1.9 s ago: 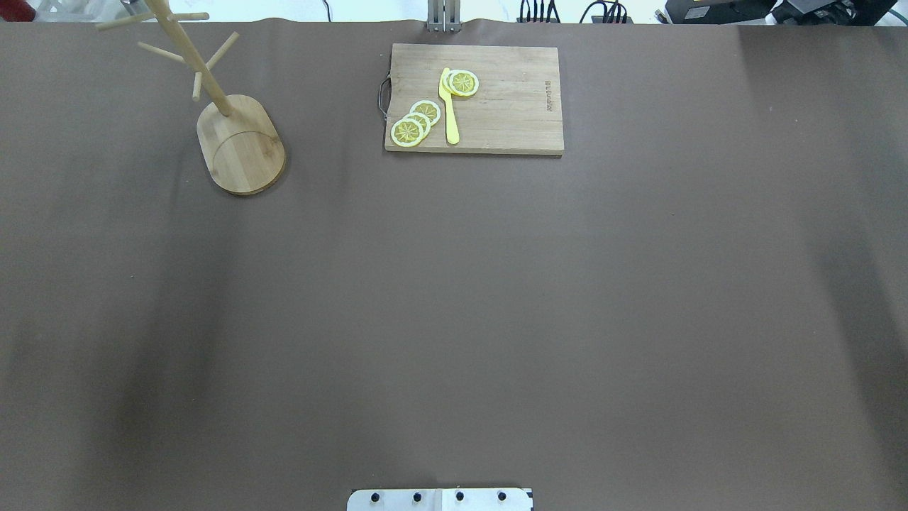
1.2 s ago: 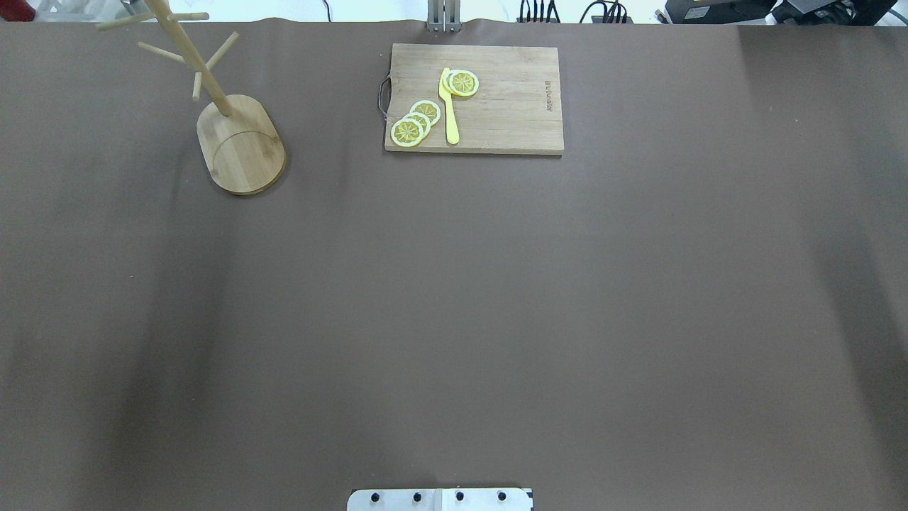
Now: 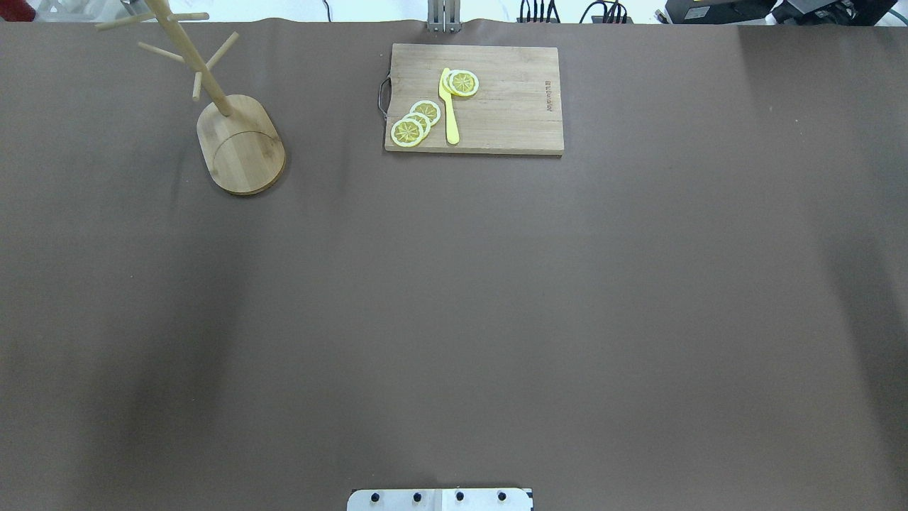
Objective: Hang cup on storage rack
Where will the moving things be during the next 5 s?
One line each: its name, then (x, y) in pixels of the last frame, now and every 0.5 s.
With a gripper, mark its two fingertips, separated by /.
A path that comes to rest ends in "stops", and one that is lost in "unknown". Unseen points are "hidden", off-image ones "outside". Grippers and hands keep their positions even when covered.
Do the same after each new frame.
blue mug with yellow interior: hidden hidden hidden hidden hidden hidden hidden hidden hidden (892, 272) (807, 247)
robot's right gripper: outside outside outside outside outside outside outside outside outside outside (845, 236)/(847, 236)

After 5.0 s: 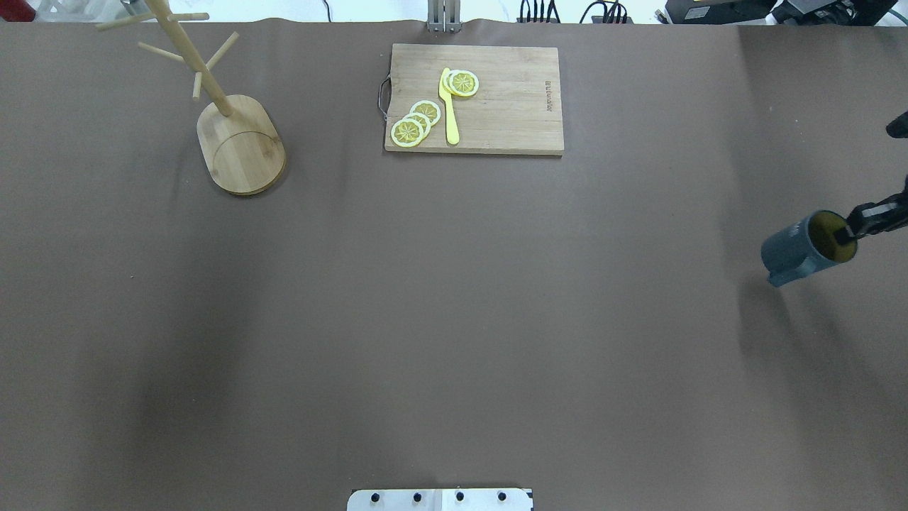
blue mug with yellow interior: (809, 247) (671, 247) (537, 270) (470, 282) (445, 284) (434, 285) stops
robot's left gripper: outside outside outside outside outside (28, 168)/(62, 185) (141, 164)/(166, 190) (252, 199)/(275, 236) (330, 248)/(350, 286) (362, 281)/(380, 320) (392, 301)/(412, 340)
robot's right gripper: (847, 236)/(849, 236) (698, 236)/(701, 235) (560, 265)/(562, 265) (491, 274)/(494, 274) (467, 279)/(469, 279) (454, 284)/(476, 283) (456, 267)/(512, 266) (516, 235)/(571, 234) (548, 226)/(601, 221) (558, 223)/(611, 218) (564, 225)/(617, 220)

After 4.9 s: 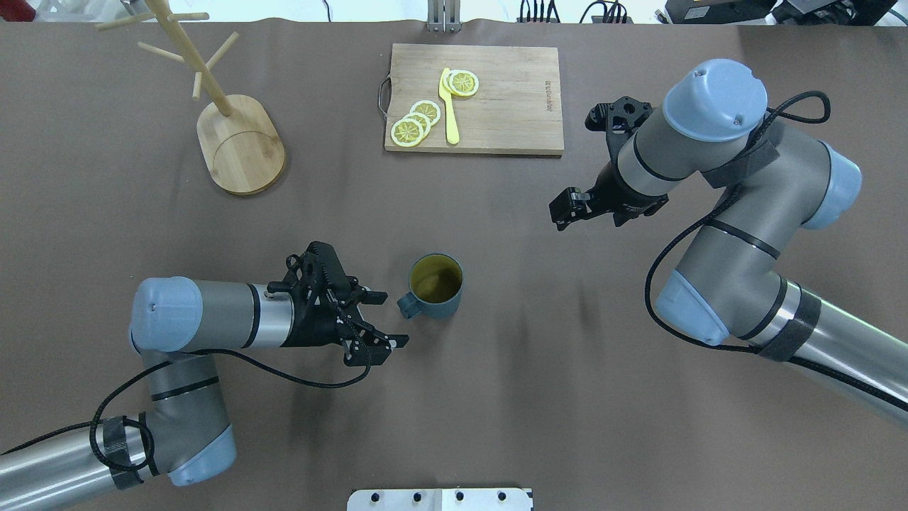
blue mug with yellow interior: (434, 285) (434, 285) (434, 285) (434, 285) (432, 280) (431, 269) (412, 209) (377, 161) (347, 118) (323, 81) (314, 79)
robot's left gripper: (386, 298)/(405, 338) (397, 296)/(418, 335) (397, 290)/(417, 325) (399, 291)/(416, 320) (407, 299)/(415, 310) (408, 292)/(415, 299) (391, 237)/(398, 243) (360, 189)/(367, 192) (319, 147)/(325, 146) (304, 103)/(309, 97) (297, 102)/(299, 93)
robot's right gripper: (564, 224)/(616, 220) (564, 224)/(617, 220) (565, 225)/(617, 220) (567, 225)/(619, 221) (571, 227)/(624, 223) (607, 218)/(660, 214) (697, 220)/(749, 212) (750, 232)/(801, 220) (762, 235)/(814, 223) (765, 232)/(816, 220) (768, 231)/(820, 219)

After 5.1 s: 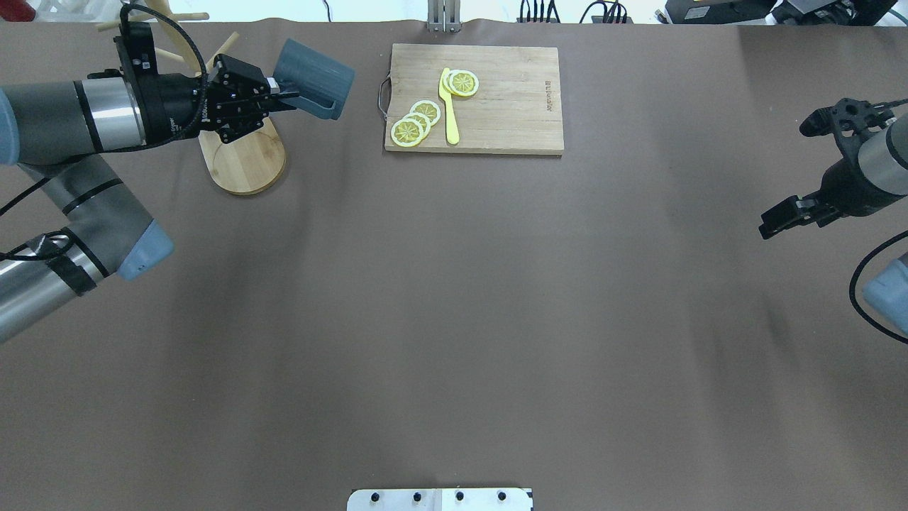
blue mug with yellow interior: (312, 80) (294, 53) (273, 22) (259, 13) (249, 18) (237, 22) (225, 16) (217, 21) (208, 28) (201, 27) (201, 27)
robot's left gripper: (296, 99)/(298, 90) (281, 71)/(279, 59) (259, 40)/(253, 27) (245, 29)/(237, 15) (236, 37)/(228, 23) (221, 39)/(212, 26) (209, 31)/(200, 18) (199, 42)/(190, 29) (194, 49)/(185, 36) (180, 39)/(171, 25) (179, 38)/(170, 25)

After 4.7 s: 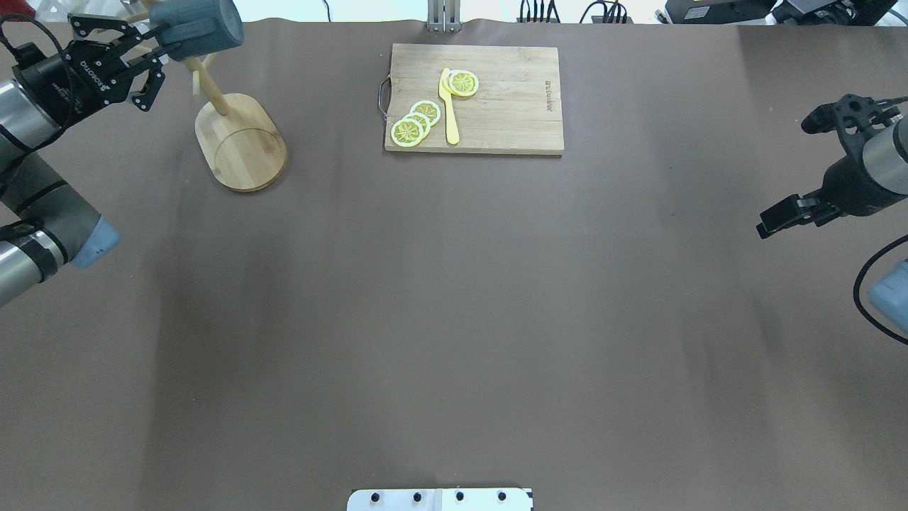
robot's left gripper: (179, 38)/(170, 25) (180, 39)/(170, 24) (182, 47)/(161, 15) (167, 46)/(138, 5) (139, 58)/(103, 10) (86, 66)/(56, 20) (20, 64)/(14, 35) outside outside outside outside
robot's right gripper: (767, 230)/(818, 218) (766, 230)/(817, 218) (766, 229)/(818, 217) (766, 228)/(818, 216) (767, 228)/(819, 216) (787, 218)/(841, 207) (814, 200)/(870, 192) (838, 188)/(896, 182) outside outside outside

